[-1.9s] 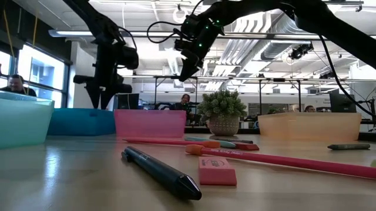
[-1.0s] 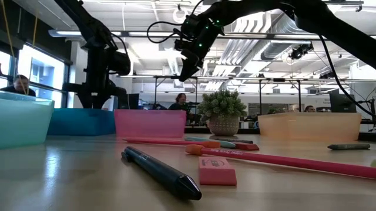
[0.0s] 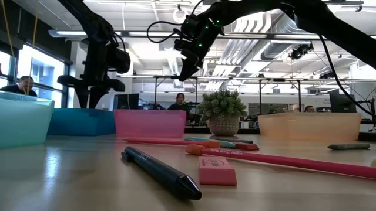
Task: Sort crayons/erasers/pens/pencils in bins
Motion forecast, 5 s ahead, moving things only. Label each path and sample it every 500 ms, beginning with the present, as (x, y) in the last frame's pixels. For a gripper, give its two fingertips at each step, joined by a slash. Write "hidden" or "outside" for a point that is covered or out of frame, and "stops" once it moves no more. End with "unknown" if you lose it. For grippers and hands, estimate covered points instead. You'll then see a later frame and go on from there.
robot's left gripper: (84, 111)/(90, 111) (69, 120)/(76, 121) (74, 126)/(80, 127) (73, 129)/(79, 130) (75, 130)/(76, 130) (82, 120)/(83, 120) (127, 94)/(127, 94) (141, 103)/(141, 103) (139, 117)/(141, 117) (137, 118)/(145, 115) (136, 82)/(142, 77)
robot's right gripper: (180, 81)/(182, 81) (178, 79)/(180, 80) (180, 79)/(182, 81) (181, 79)/(183, 81) (181, 79)/(183, 81) (183, 80)/(185, 82) (186, 80)/(189, 82) (197, 72)/(199, 73) (200, 72)/(202, 73) (205, 74)/(207, 75) (212, 63)/(215, 66)

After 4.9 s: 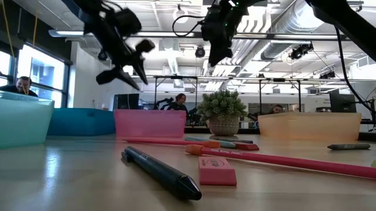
robot's left gripper: (140, 89)/(147, 84) (108, 70)/(114, 66) (102, 65)/(106, 60) (96, 63)/(100, 59) stops
robot's right gripper: (210, 63)/(212, 67) (213, 65)/(215, 70) (221, 73)/(223, 78) (259, 84)/(261, 87) (243, 78)/(252, 82) (237, 77)/(249, 82) (234, 91)/(249, 96) (236, 108)/(256, 112) (242, 134)/(262, 135) (244, 151)/(263, 149) (247, 153)/(262, 151)

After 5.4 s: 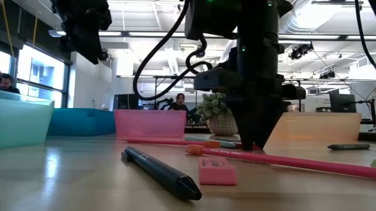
red eraser: (246, 146) (247, 146) (249, 132) (208, 94) (168, 55) (156, 45) (156, 45) (155, 44) (151, 48) (141, 60) (109, 59)
robot's left gripper: (98, 64)/(101, 59) (97, 63)/(100, 58) (96, 64)/(102, 57) (105, 54)/(114, 40) (115, 48)/(124, 33) (139, 44)/(147, 27) (153, 52)/(161, 37) (157, 47)/(159, 42) (158, 46)/(158, 45) (142, 60)/(142, 60) (111, 57)/(111, 56)
robot's right gripper: (250, 153)/(260, 152) (255, 148)/(261, 148) (257, 134)/(262, 134) (217, 96)/(221, 97) (175, 60)/(179, 62) (162, 50)/(166, 52) (160, 50)/(164, 52) (161, 50)/(164, 52) (160, 50)/(165, 52) (165, 36)/(175, 41) (172, 23)/(181, 26)

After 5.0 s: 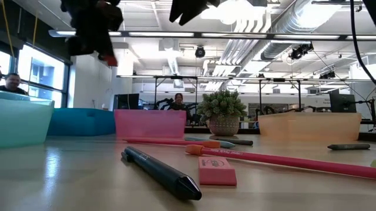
robot's left gripper: (111, 57)/(111, 56) (22, 49)/(22, 49) outside outside outside outside outside outside outside outside (65, 18)/(62, 3)
robot's right gripper: (172, 23)/(181, 26) (182, 38)/(189, 42) (192, 60)/(198, 64) (213, 73)/(216, 75) (220, 73)/(223, 73) (226, 73)/(227, 73) (226, 71)/(227, 71) (227, 57)/(228, 58) (216, 32)/(216, 40) (197, 27)/(198, 37) (237, 63)/(236, 67)

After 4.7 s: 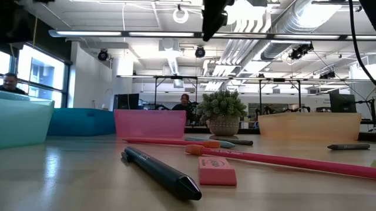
black crayon: (235, 142) (235, 142) (235, 142) (235, 142) (235, 142) (235, 142) (236, 142) (235, 141) (228, 134) (210, 111) (180, 74)
robot's left gripper: (9, 32)/(0, 13) (79, 21)/(77, 9) (93, 33)/(93, 24) (99, 39)/(100, 31) (102, 42)/(103, 34) (104, 44)/(106, 37) (102, 43)/(104, 35) (97, 40)/(98, 31) (85, 46)/(85, 36) (82, 59)/(83, 44) (82, 57)/(84, 45)
robot's right gripper: (206, 33)/(207, 41) (243, 76)/(243, 80) (236, 100)/(244, 102) (234, 117)/(246, 119) (235, 134)/(247, 134) (238, 146)/(248, 145) (242, 146)/(245, 146) (243, 147)/(244, 146) (236, 138)/(237, 138) (217, 116)/(217, 116) (184, 77)/(185, 77)

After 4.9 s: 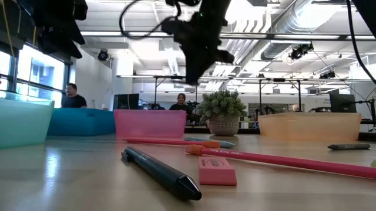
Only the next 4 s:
black crayon: (186, 81) (156, 48) (136, 21) (129, 2) (129, 1) (129, 2) (126, 15) (102, 50) (80, 78)
robot's left gripper: (81, 58)/(83, 46) (101, 38)/(101, 22) (113, 22)/(111, 5) outside (133, 0)/outside outside (131, 7)/(131, 6) (104, 59)/(104, 59) (84, 78)/(85, 77)
robot's right gripper: (191, 85)/(191, 85) (161, 52)/(162, 52) (137, 20)/(137, 21) (130, 2)/(130, 2) (130, 1)/(130, 1) (130, 2)/(130, 2) (139, 15)/(143, 23) (159, 35)/(165, 44) (176, 73)/(186, 80)

